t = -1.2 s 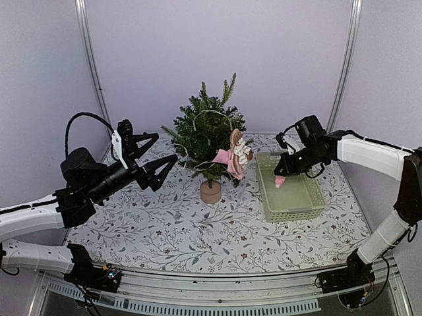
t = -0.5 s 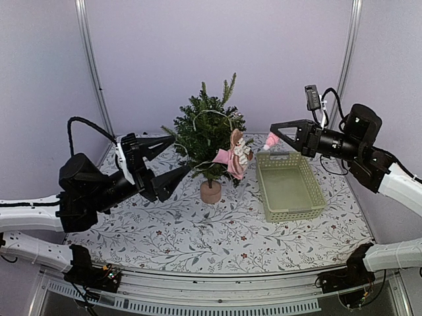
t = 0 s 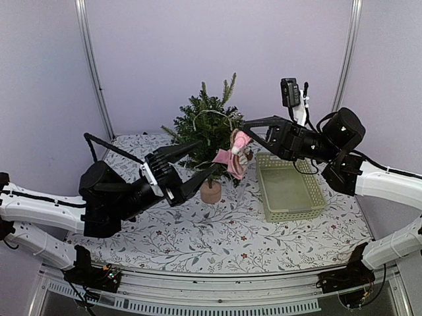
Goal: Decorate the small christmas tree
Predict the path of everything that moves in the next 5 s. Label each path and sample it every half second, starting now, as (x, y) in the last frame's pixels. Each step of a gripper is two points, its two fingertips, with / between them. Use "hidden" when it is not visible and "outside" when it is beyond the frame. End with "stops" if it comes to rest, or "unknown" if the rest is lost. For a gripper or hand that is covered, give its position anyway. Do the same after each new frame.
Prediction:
pink pompom ornament: (241, 141) (229, 142) (214, 141) (169, 118) (156, 108) (180, 129) (183, 138) (184, 142) stops
robot's left gripper: (202, 142)/(216, 166) (215, 145)/(226, 163) (217, 146)/(217, 147) (162, 111)/(163, 112) (150, 106)/(150, 106) (177, 126)/(177, 126) (179, 134)/(180, 134) (176, 132)/(182, 135) (158, 115)/(175, 126) (124, 124)/(144, 122) (122, 172)/(143, 166)
robot's right gripper: (242, 126)/(242, 126) (231, 127)/(231, 127) (225, 133)/(225, 133) (235, 131)/(222, 122) (250, 128)/(245, 114) (249, 132)/(248, 118) (249, 133)/(249, 119) (248, 133)/(249, 119) (254, 128)/(256, 115) (288, 134)/(297, 128) (289, 175)/(300, 175)

